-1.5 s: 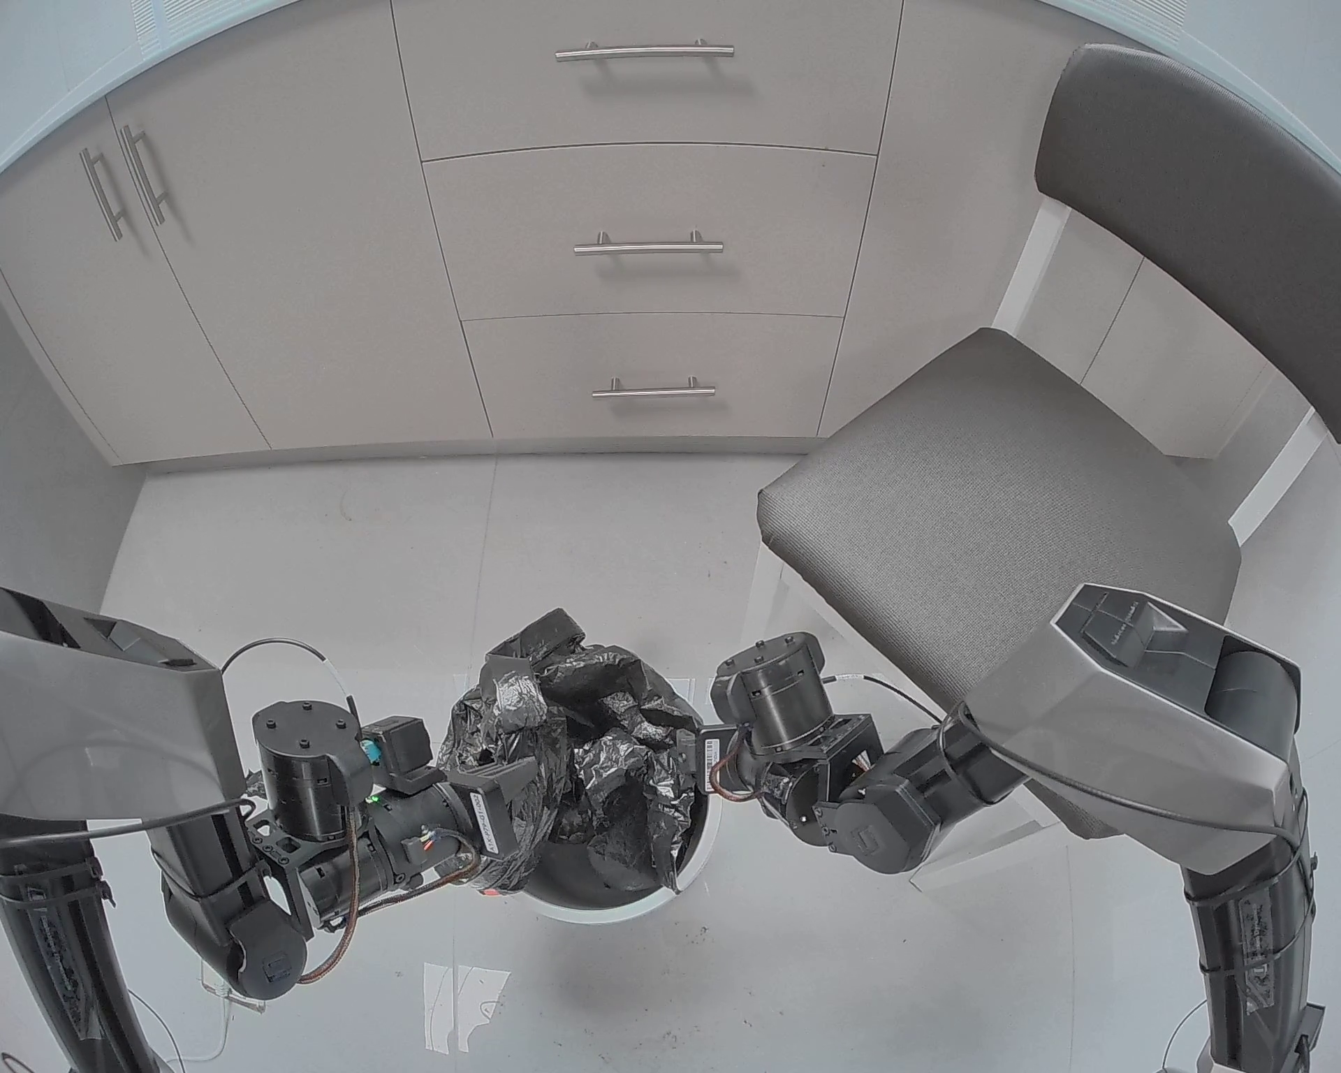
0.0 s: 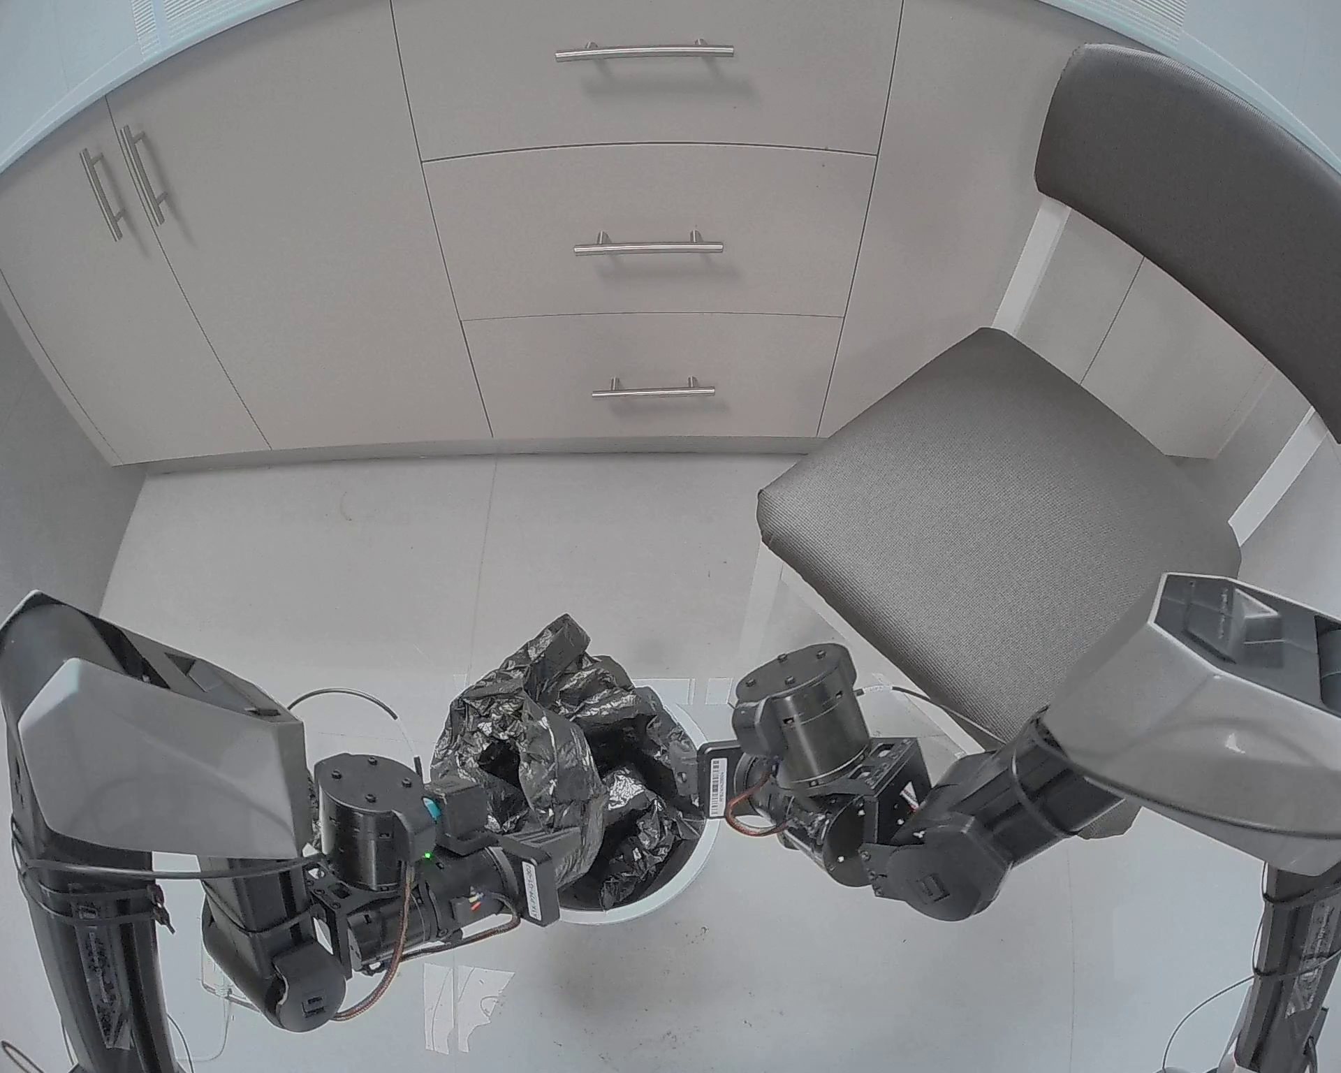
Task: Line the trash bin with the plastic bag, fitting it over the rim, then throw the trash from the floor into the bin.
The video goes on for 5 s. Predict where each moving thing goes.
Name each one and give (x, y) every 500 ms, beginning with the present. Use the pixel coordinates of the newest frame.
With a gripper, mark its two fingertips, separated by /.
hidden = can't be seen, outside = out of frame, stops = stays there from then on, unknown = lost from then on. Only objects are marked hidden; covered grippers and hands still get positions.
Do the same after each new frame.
black plastic bag: (566, 763) (564, 767) (563, 772) (562, 775) (562, 775) (564, 776) (572, 782) (579, 789) (583, 794) (587, 799) (590, 804)
robot's left gripper: (573, 835)/(577, 836) (611, 885)/(616, 886) (625, 894)/(629, 896) (635, 895)/(639, 897) (636, 895)/(640, 897) (637, 893)/(641, 894) (658, 904)/(662, 907) (688, 907)/(692, 909) (685, 900)/(689, 903) (704, 910)/(708, 913) (703, 914)/(711, 918)
robot's right gripper: (678, 740)/(791, 729) (654, 705)/(772, 695) (601, 751)/(716, 732) (575, 779)/(690, 756) (558, 771)/(671, 750) (589, 758)/(697, 737) (627, 736)/(735, 716) (652, 726)/(758, 709) (668, 722)/(773, 707) (685, 713)/(790, 704) (685, 722)/(789, 713)

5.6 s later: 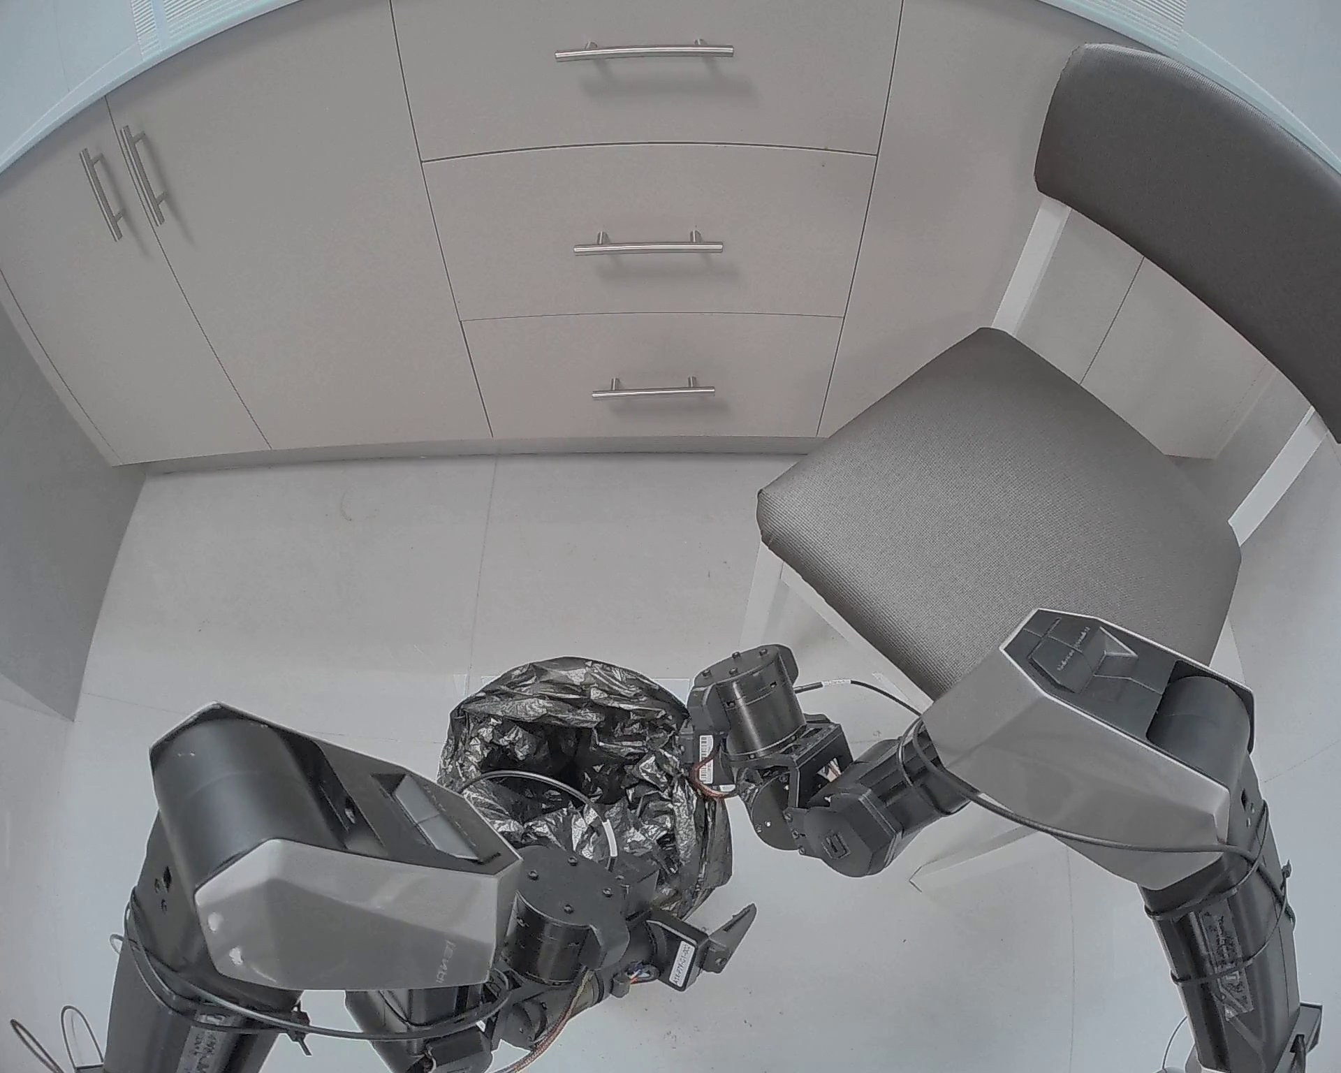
robot's left gripper: (648, 858)/(749, 910) (605, 829)/(710, 876) (592, 830)/(697, 876) (577, 831)/(681, 876) (548, 802)/(654, 842) (459, 699)/(566, 729) (481, 732)/(577, 767) (471, 718)/(562, 746) (466, 724)/(555, 750) (455, 721)/(545, 745) (453, 704)/(546, 728)
robot's right gripper: (694, 717)/(796, 712) (695, 703)/(795, 702) (698, 687)/(799, 687) (704, 700)/(801, 700) (711, 689)/(808, 690) (676, 689)/(782, 679) (653, 765)/(760, 746) (653, 806)/(757, 784) (683, 823)/(785, 806) (686, 825)/(790, 809) (640, 868)/(746, 839)

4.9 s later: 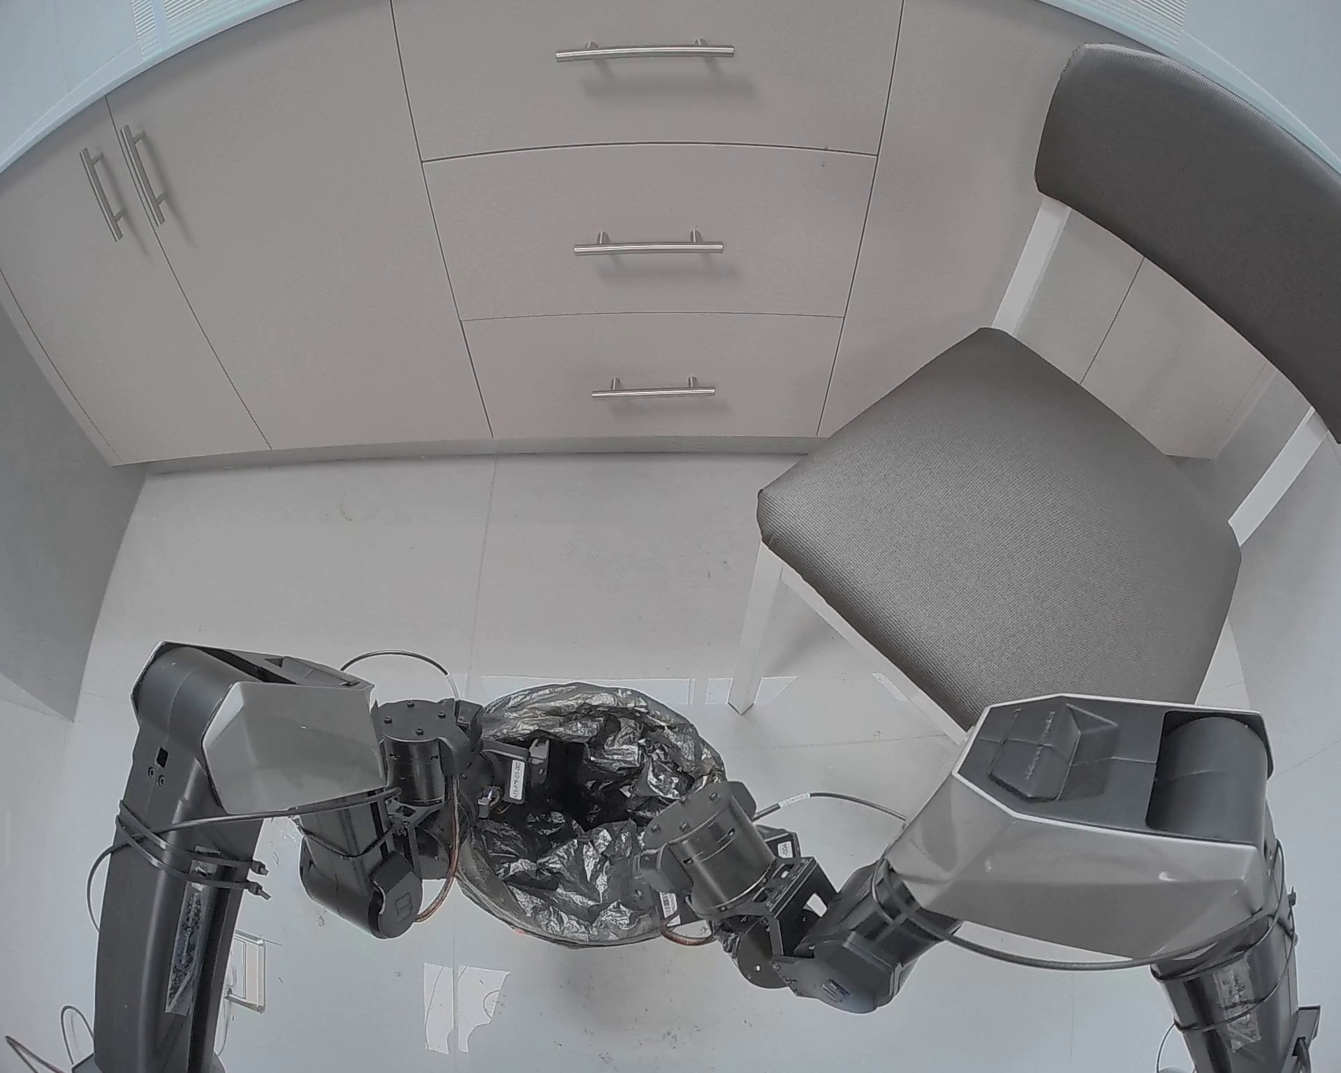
crumpled black and white trash: (293, 809) (293, 809) (293, 809) (293, 809) (293, 809) (293, 809) (293, 809) (295, 837) (306, 863) (306, 872) (295, 769)
robot's left gripper: (453, 705)/(545, 729) (451, 701)/(543, 723) (417, 616)/(522, 634) (265, 564)/(362, 558) (202, 574)/(282, 559) (190, 528)/(259, 503) (224, 761)/(287, 743) (245, 836)/(304, 817) (265, 864)/(323, 847) (294, 859)/(299, 858) (285, 761)/(289, 756)
robot's right gripper: (642, 852)/(749, 824) (656, 887)/(760, 856) (626, 829)/(750, 797) (644, 730)/(787, 704) (693, 690)/(828, 675) (710, 682)/(842, 670) (706, 684)/(834, 672) (700, 701)/(826, 686) (700, 709)/(825, 693) (703, 709)/(827, 693) (709, 696)/(834, 681)

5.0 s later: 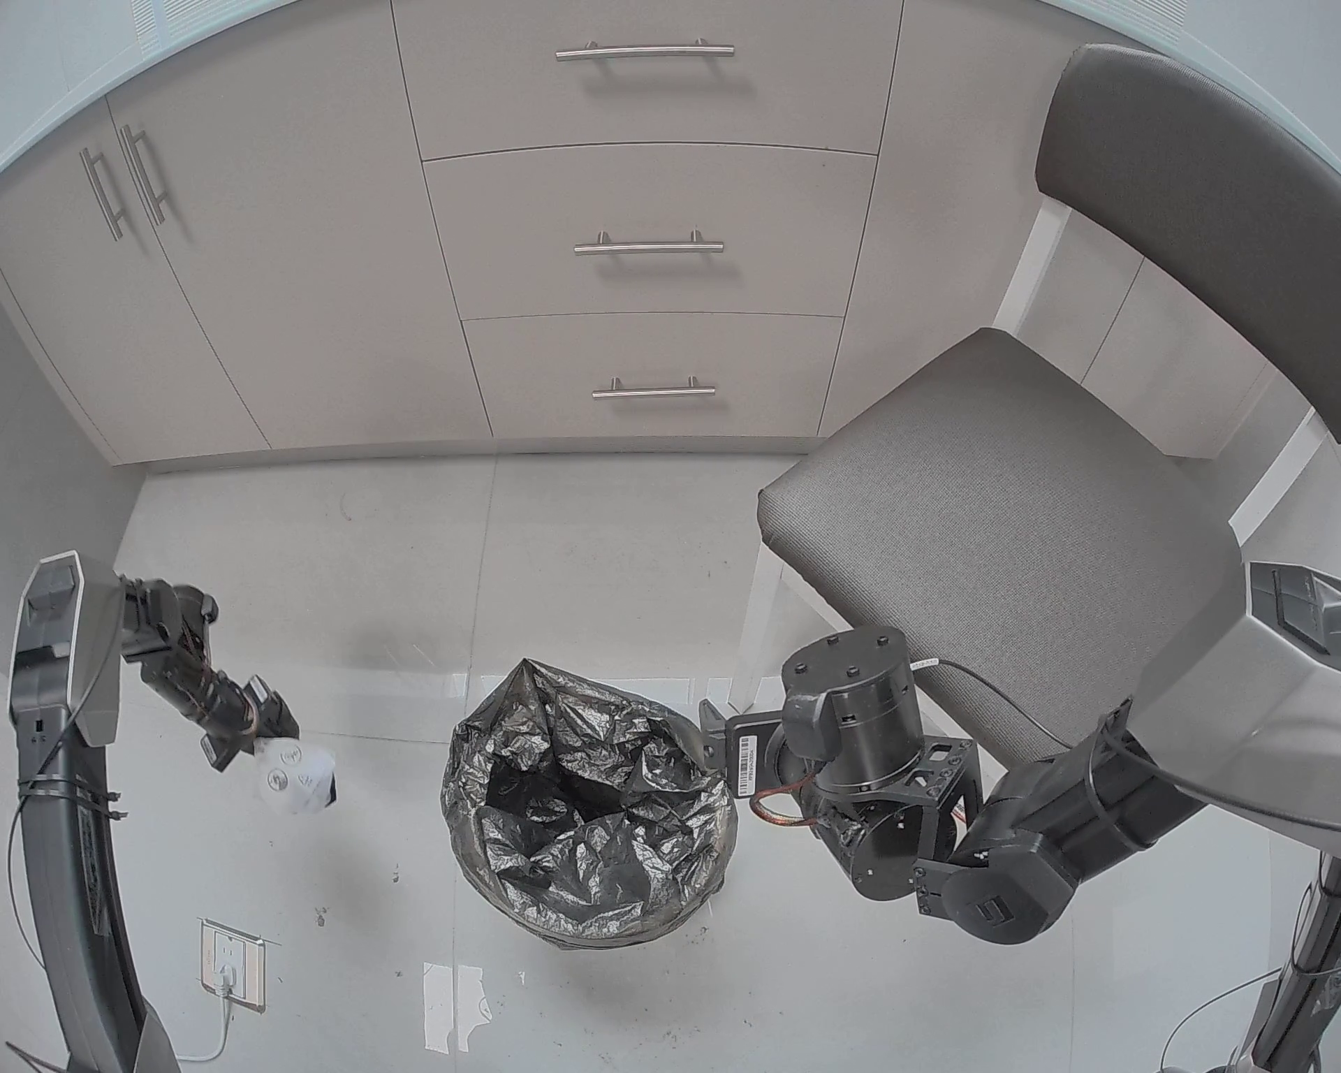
crumpled black and white trash: (295, 769) (366, 661) (499, 691) (564, 759) (572, 782) (579, 804) (584, 824) (599, 849) stops
robot's left gripper: (285, 761)/(289, 756) (360, 640)/(365, 633) (511, 667)/(519, 660) (566, 750)/(575, 744) (568, 766)/(577, 760) (574, 795)/(582, 790) (558, 813)/(602, 787) (536, 807)/(629, 748) (584, 781)/(606, 768) (624, 848)/(628, 846) (609, 879)/(613, 878)
robot's right gripper: (709, 696)/(834, 681) (728, 658)/(856, 649) (763, 592)/(893, 594) (788, 549)/(918, 560) (787, 558)/(917, 567) (792, 553)/(921, 564) (793, 552)/(922, 563) (795, 559)/(924, 569) (799, 545)/(927, 559) (821, 489)/(946, 514) (825, 483)/(949, 508)

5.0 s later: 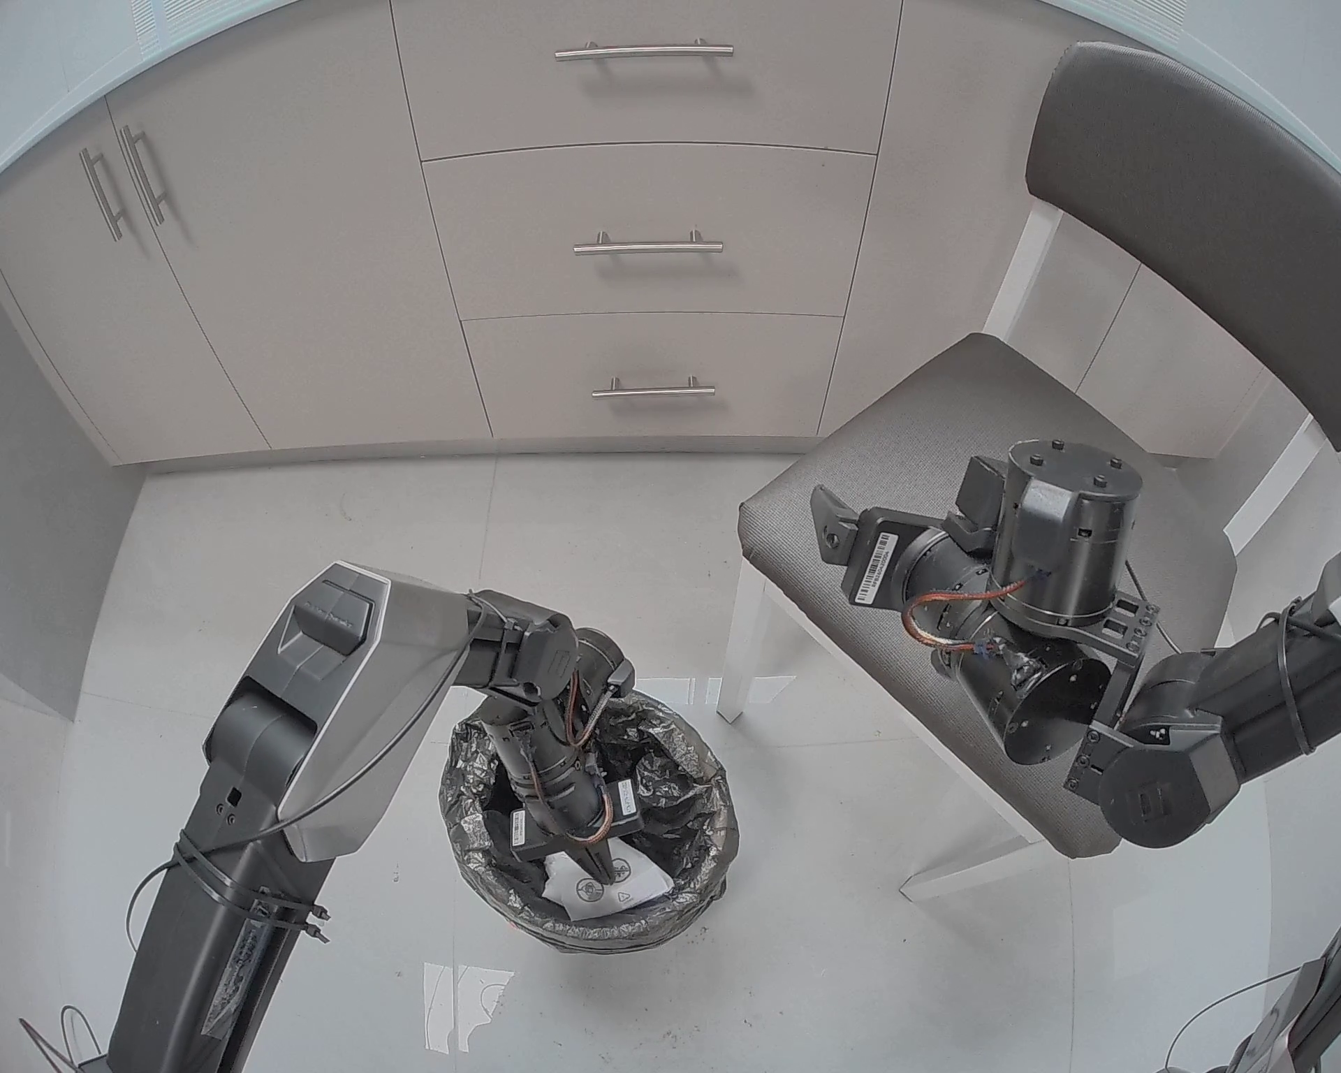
black plastic bag: (589, 813) (589, 815) (568, 792) (561, 792) stops
round trash bin: (589, 815) (589, 817) (568, 798) (561, 798) stops
crumpled black and white trash: (597, 859) (599, 847) (583, 830) (579, 826) stops
robot's left gripper: (609, 879)/(613, 878) (610, 856)/(614, 855) (606, 846)/(610, 846) (575, 796)/(578, 796) (547, 719)/(552, 719) (245, 611)/(250, 613) outside outside outside/(1, 866) (107, 926)/(111, 928) (108, 928)/(112, 930)
robot's right gripper: (825, 483)/(949, 508) (828, 487)/(952, 513) (832, 488)/(955, 513) (838, 482)/(961, 509) (889, 508)/(1015, 511) (1225, 562)/(1312, 539) outside outside outside outside outside

